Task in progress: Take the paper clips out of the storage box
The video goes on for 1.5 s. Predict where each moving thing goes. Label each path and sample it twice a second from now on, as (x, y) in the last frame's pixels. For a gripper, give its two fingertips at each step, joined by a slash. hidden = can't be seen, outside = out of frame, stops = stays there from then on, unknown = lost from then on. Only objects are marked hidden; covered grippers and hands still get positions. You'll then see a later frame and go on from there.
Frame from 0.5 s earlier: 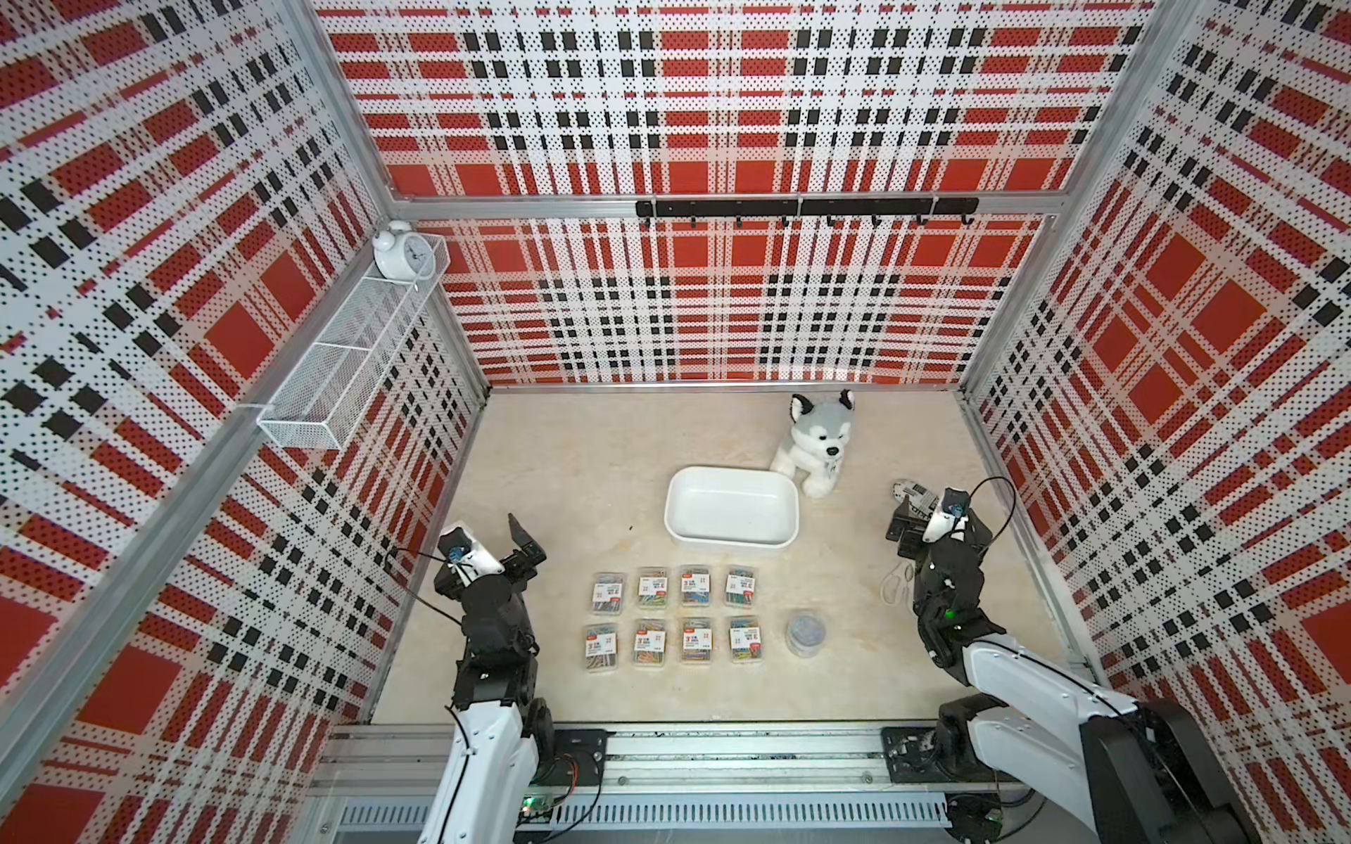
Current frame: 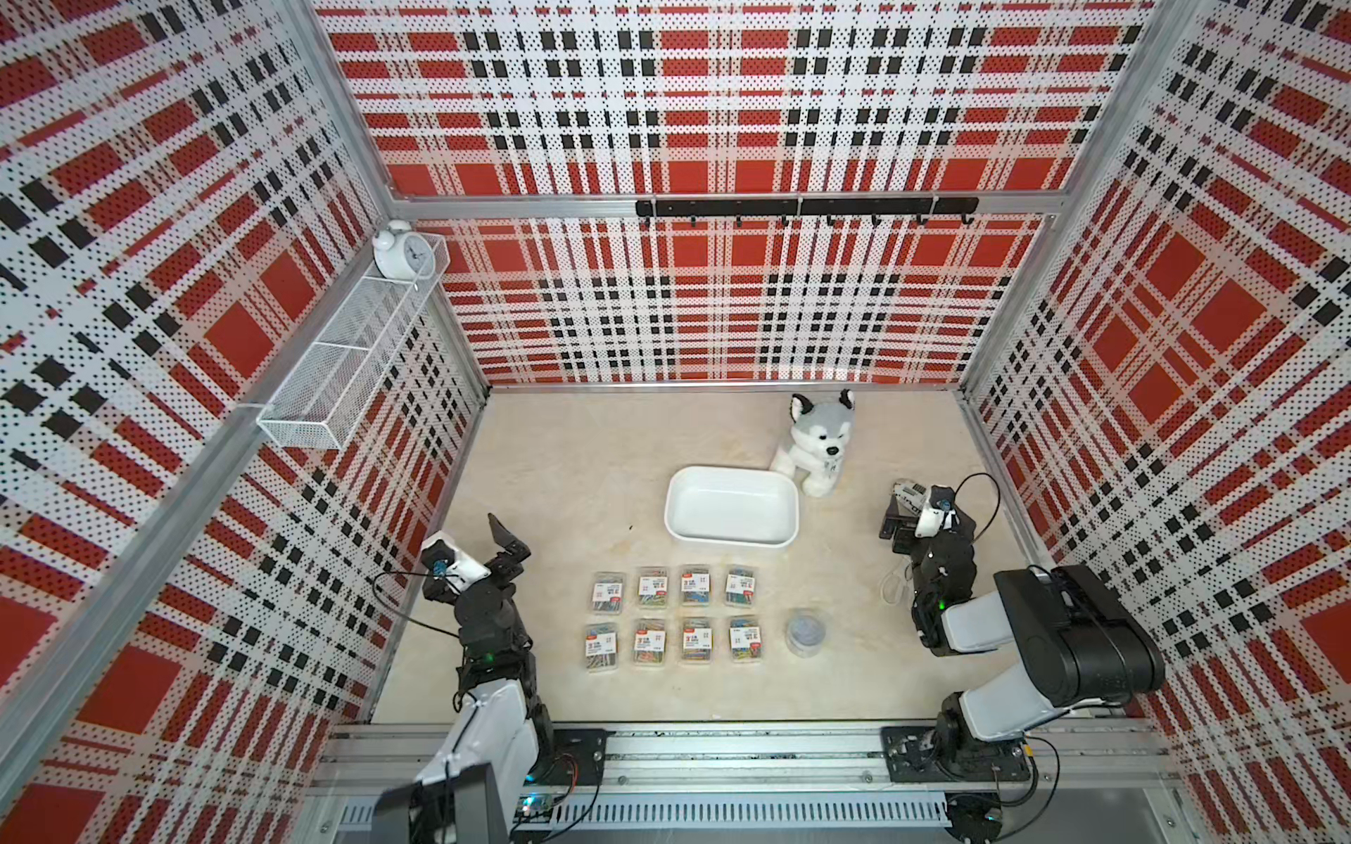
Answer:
robot's left gripper: (441, 552)/(492, 518) (490, 502)/(543, 483) stops

